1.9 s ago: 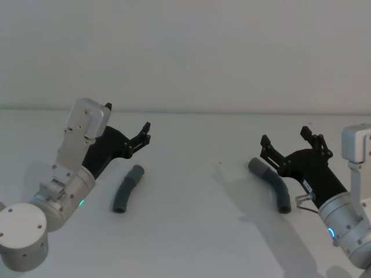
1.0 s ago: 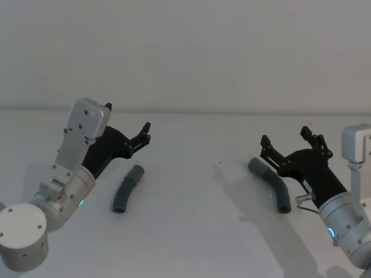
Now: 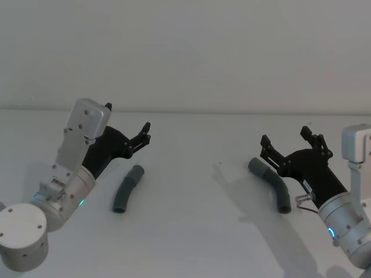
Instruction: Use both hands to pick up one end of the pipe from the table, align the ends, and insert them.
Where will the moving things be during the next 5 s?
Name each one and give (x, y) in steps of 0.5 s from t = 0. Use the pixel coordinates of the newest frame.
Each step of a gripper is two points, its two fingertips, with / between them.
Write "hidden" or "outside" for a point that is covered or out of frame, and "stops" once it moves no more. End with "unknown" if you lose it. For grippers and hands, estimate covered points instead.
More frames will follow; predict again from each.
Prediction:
robot's left gripper: (111, 106)/(148, 126) (111, 111)/(147, 131) (102, 128)/(139, 146) (100, 139)/(137, 156) (103, 156)/(138, 174) (102, 167)/(135, 184) (112, 164)/(144, 181) (117, 167)/(149, 183) (118, 164)/(149, 179) (120, 163)/(151, 178) (123, 165)/(154, 179)

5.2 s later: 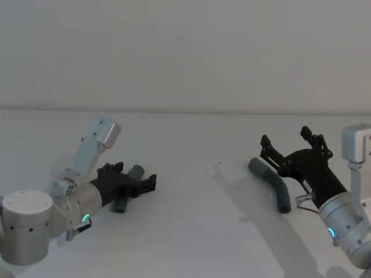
robot's left gripper: (123, 165)/(154, 179) (123, 168)/(155, 182) (131, 172)/(154, 182) (137, 176)/(148, 181) stops
robot's right gripper: (265, 136)/(304, 127) (265, 136)/(304, 127) (265, 136)/(304, 127) (265, 136)/(304, 127) (256, 142)/(294, 130) (258, 153)/(293, 140) (266, 160)/(301, 149) (267, 170)/(301, 160) (268, 178)/(302, 169) (266, 183)/(298, 174) (263, 186)/(296, 176)

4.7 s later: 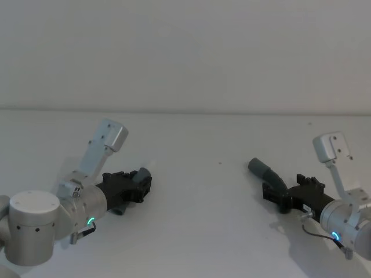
gray hose with white connector: (132, 188) (132, 188) (132, 188) (132, 188) (132, 188) (132, 188) (133, 184) (135, 177) (136, 175) (137, 178) (137, 183)
gray hose with socket end: (273, 183) (273, 183) (278, 182) (278, 182) (278, 182) (280, 176) (283, 170) (287, 165) (287, 167) (285, 171) (281, 178)
robot's left gripper: (137, 176)/(148, 181) (137, 176)/(148, 181) (137, 176)/(148, 181) (137, 176)/(148, 181) (137, 176)/(148, 181) (137, 176)/(148, 181) (137, 176)/(148, 181) (141, 165)/(152, 171) (147, 159)/(156, 167) (149, 168)/(157, 178) (151, 175)/(157, 186)
robot's right gripper: (265, 184)/(298, 175) (264, 185)/(294, 177) (271, 184)/(286, 179) (276, 183)/(282, 181) (276, 183)/(282, 181) (275, 179)/(280, 177) (281, 165)/(285, 162) (285, 163)/(289, 159) (283, 167)/(286, 162) (279, 172)/(281, 166) (275, 179)/(277, 173)

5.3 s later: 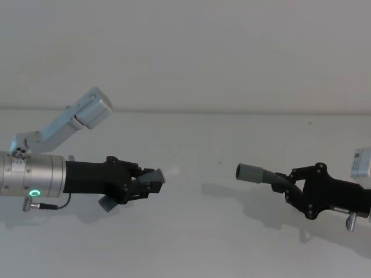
gray hose with white connector: (139, 184) (144, 183) (149, 182) (154, 182) (158, 181) (162, 180) (165, 180) (167, 180) (169, 181) (171, 182) (173, 182)
gray hose with socket end: (279, 183) (274, 184) (268, 185) (263, 186) (259, 186) (256, 186) (253, 186) stops
robot's left gripper: (154, 176)/(159, 187) (160, 176)/(165, 187) (166, 177)/(171, 187) (170, 175)/(174, 185) (174, 172)/(178, 183) (179, 173)/(183, 183) (182, 174)/(186, 184) (184, 175)/(187, 185) (186, 175)/(189, 185) (188, 174)/(192, 184) (190, 177)/(193, 187)
robot's right gripper: (273, 183)/(275, 176) (268, 184)/(270, 177) (262, 185)/(264, 178) (258, 187)/(260, 180) (252, 188)/(254, 181) (249, 187)/(251, 180) (247, 187)/(249, 180) stops

